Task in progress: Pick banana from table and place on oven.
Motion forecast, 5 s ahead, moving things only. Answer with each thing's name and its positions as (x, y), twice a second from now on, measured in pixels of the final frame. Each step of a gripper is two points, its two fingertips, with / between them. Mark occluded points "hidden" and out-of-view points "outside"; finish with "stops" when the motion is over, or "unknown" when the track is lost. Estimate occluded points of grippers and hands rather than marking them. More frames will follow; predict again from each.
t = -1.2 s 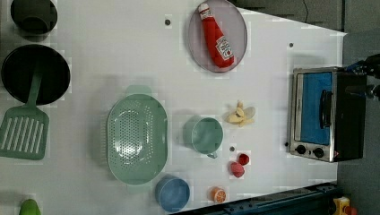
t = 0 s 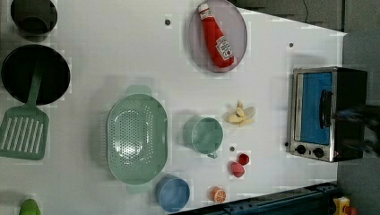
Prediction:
peeled toy banana: (240, 115) (240, 115) (240, 115) (241, 116) (243, 116) (260, 112) (298, 112) (355, 120) (371, 121) (373, 124) (367, 125)
black robot gripper: (332, 116)/(343, 143) (290, 109)/(302, 132) (258, 105)/(270, 125) (243, 108)/(253, 126) (240, 110)/(248, 123) (258, 105)/(266, 115) (298, 104)/(305, 115) (358, 111)/(364, 122) (373, 112)/(378, 123) (373, 118)/(378, 128) (365, 120)/(374, 130)

